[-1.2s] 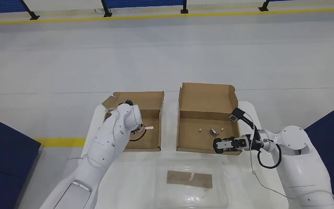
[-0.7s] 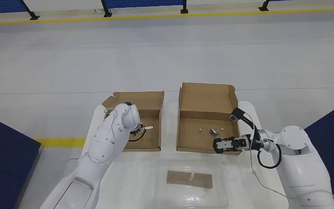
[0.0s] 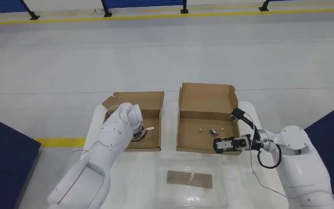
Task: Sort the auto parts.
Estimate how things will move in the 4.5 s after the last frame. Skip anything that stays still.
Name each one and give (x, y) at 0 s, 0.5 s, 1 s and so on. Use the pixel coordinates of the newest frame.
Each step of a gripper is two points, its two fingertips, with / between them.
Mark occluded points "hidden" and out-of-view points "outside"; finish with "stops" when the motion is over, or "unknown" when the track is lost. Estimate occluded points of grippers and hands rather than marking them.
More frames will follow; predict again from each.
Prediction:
robot's left gripper: (137, 134)/(137, 133) (137, 134)/(138, 134) (136, 136)/(141, 134) (131, 132)/(145, 127) (125, 124)/(149, 115) (126, 124)/(149, 114) (150, 127)/(162, 109) (151, 156)/(155, 138) (150, 160)/(151, 143) (150, 160)/(151, 143)

